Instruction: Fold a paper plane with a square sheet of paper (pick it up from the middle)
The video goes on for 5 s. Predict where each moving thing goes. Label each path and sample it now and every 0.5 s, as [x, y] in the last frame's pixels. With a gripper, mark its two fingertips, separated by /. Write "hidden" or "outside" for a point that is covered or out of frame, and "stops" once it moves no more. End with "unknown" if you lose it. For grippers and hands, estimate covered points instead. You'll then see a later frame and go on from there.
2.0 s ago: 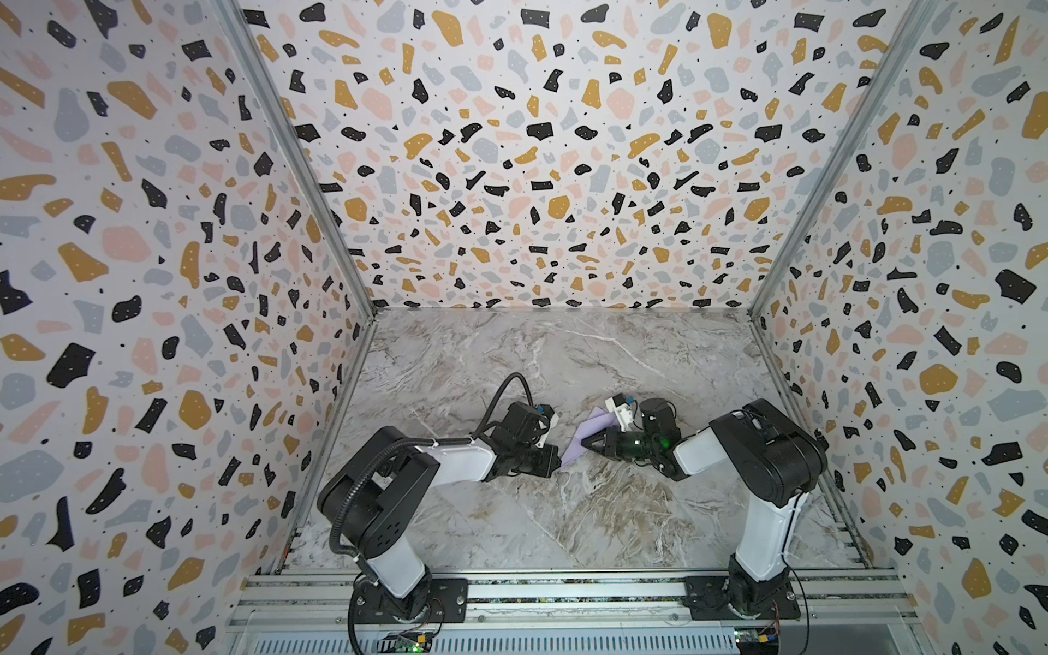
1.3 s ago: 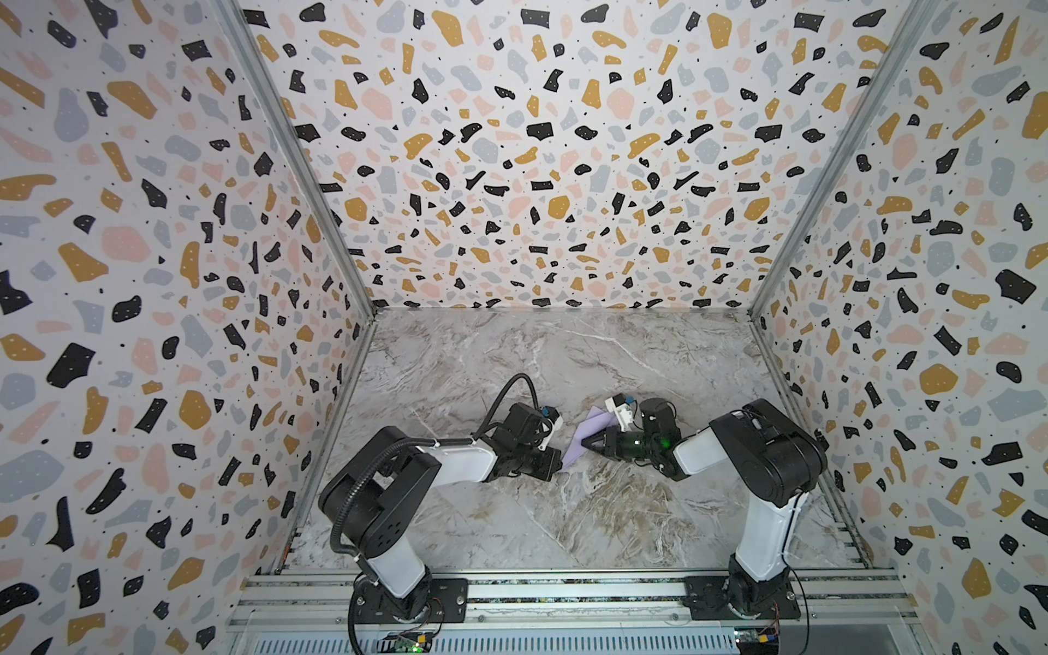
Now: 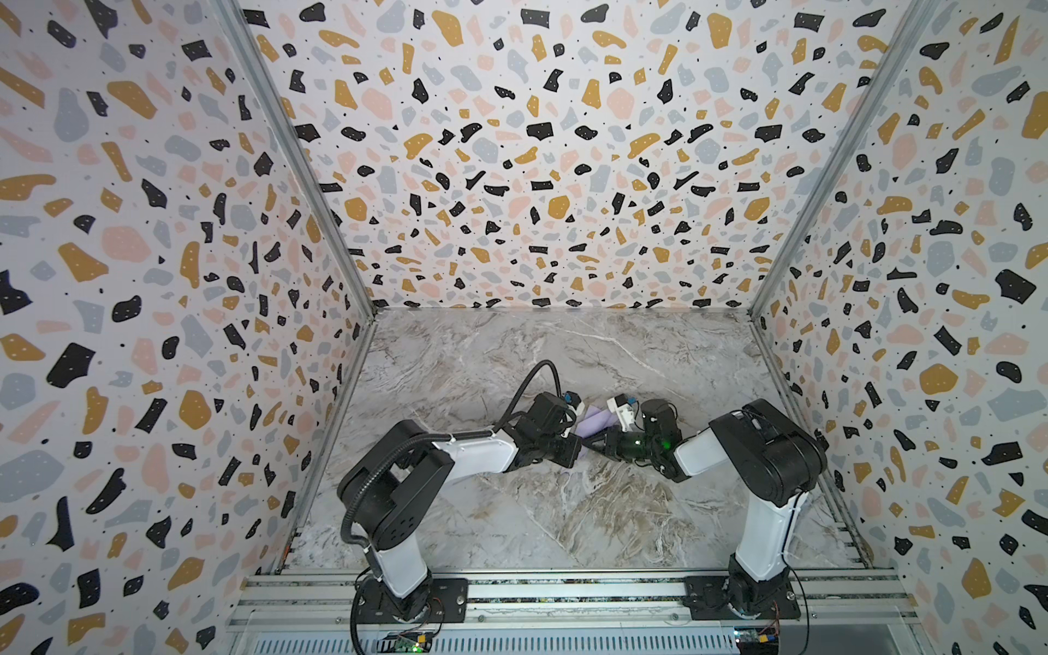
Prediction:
robot's right gripper: [585, 441]/[588, 442] [585, 440]/[588, 442] [586, 440]/[589, 441] [595, 428]/[598, 429] [603, 415]/[607, 416] [596, 410]/[609, 411] [606, 414]/[617, 415] [608, 415]/[616, 415] [608, 415]/[615, 415] [609, 415]/[616, 415] [595, 423]/[599, 423]

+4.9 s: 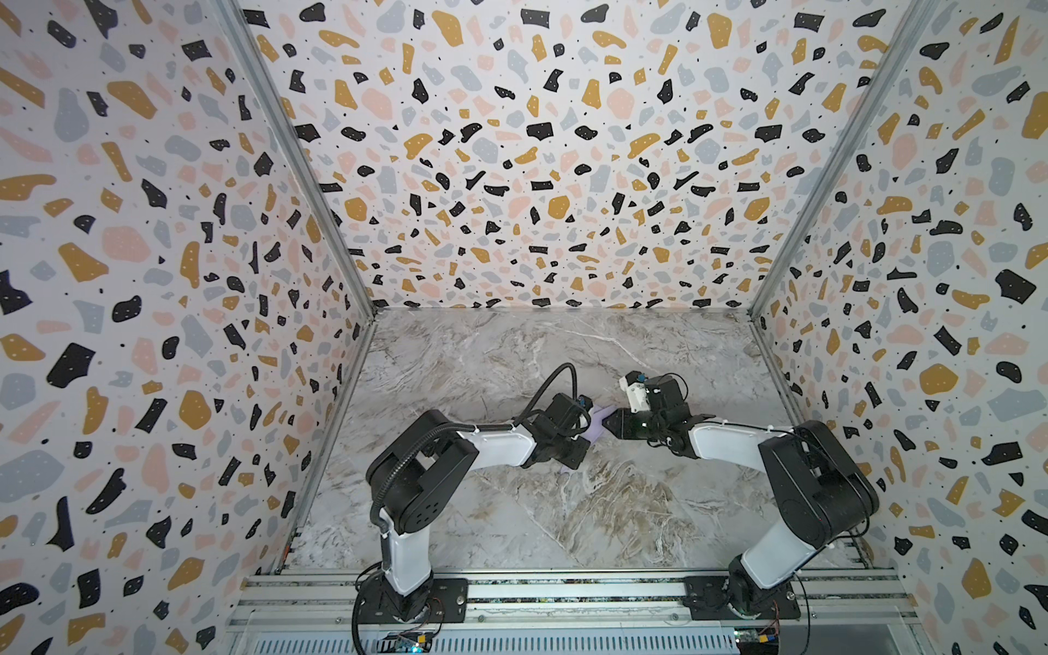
robot's right gripper: [602, 421]/[608, 422] [585, 431]/[588, 431] [612, 423]/[615, 424] [592, 426]/[595, 427] [620, 416]/[623, 417] [595, 416]/[598, 417] [623, 407]/[625, 409] [600, 415]/[602, 416] [587, 435]/[589, 436] stops

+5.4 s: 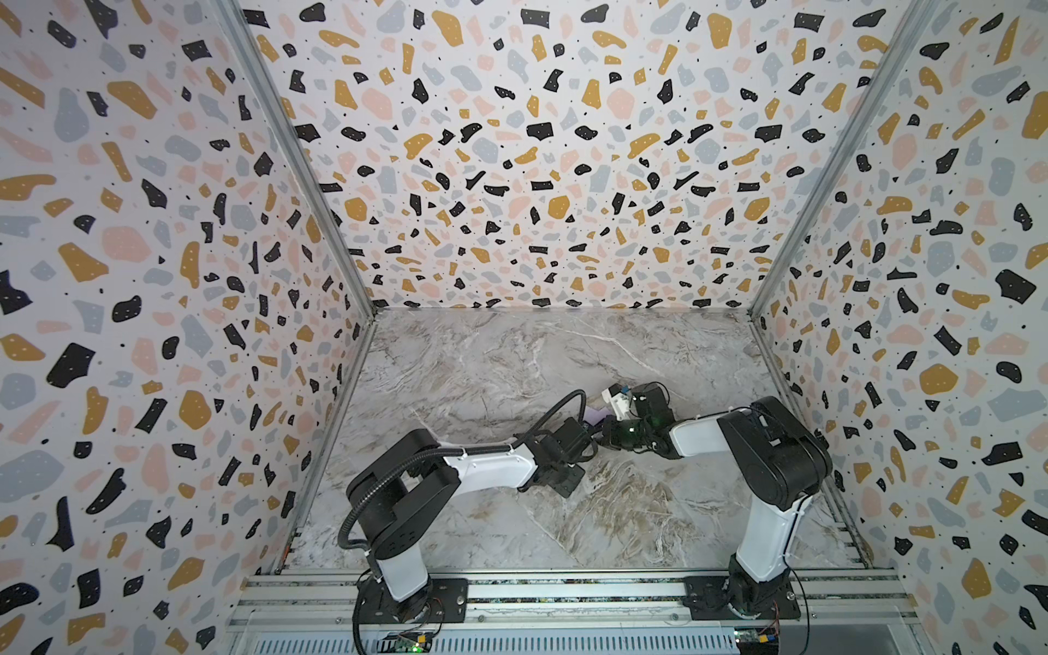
purple folded paper: [589, 429] [586, 429] [586, 431] [586, 433] [583, 433] [578, 433] [577, 434] [578, 436] [575, 437] [558, 442] [542, 448]
robot's left gripper: [568, 474]/[568, 474] [557, 482]/[557, 482] [501, 421]/[534, 430] [479, 418]/[518, 421] [485, 422]/[523, 426] [515, 424]/[547, 426] [559, 449]/[580, 450] [569, 447]/[584, 447] [574, 447]/[581, 447] [564, 442]/[564, 442] [523, 447]/[523, 447]
robot's right gripper: [586, 434]/[588, 435] [586, 432]/[589, 433] [591, 411]/[605, 413] [578, 422]/[600, 424] [597, 429]/[605, 430] [596, 431]/[596, 431] [587, 433]/[587, 433] [586, 432]/[586, 432] [585, 433]/[585, 433] [593, 419]/[608, 424] [608, 411]/[625, 415]

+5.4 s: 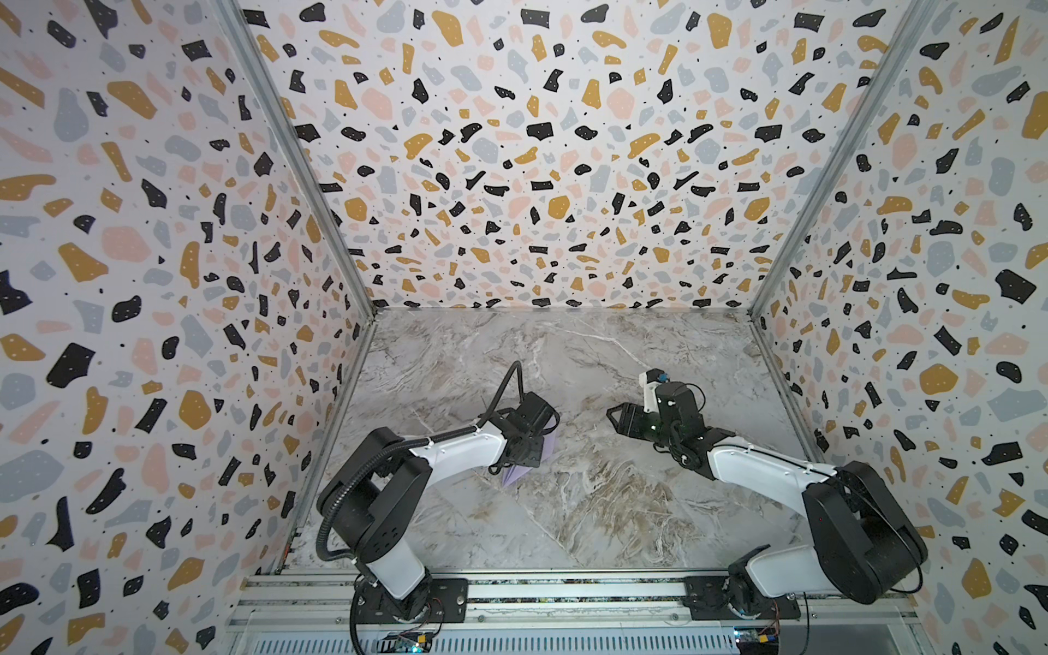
purple folded paper: [529, 452] [528, 449] [529, 428] [533, 410] [534, 405] stops
robot's left gripper: [520, 448]/[528, 449] [523, 451]/[528, 451] [523, 434]/[523, 434] [531, 410]/[536, 410] [528, 412]/[535, 412] [525, 386]/[544, 384] [428, 354]/[470, 340] [357, 419]/[397, 396] [388, 403]/[430, 394] [401, 405]/[443, 400] [399, 405]/[441, 400]
robot's right gripper: [607, 412]/[625, 416] [607, 413]/[624, 417] [608, 412]/[625, 416] [611, 412]/[628, 417] [610, 415]/[627, 419] [619, 383]/[644, 388] [685, 344]/[722, 352] [702, 398]/[742, 405] [683, 402]/[721, 399] stops

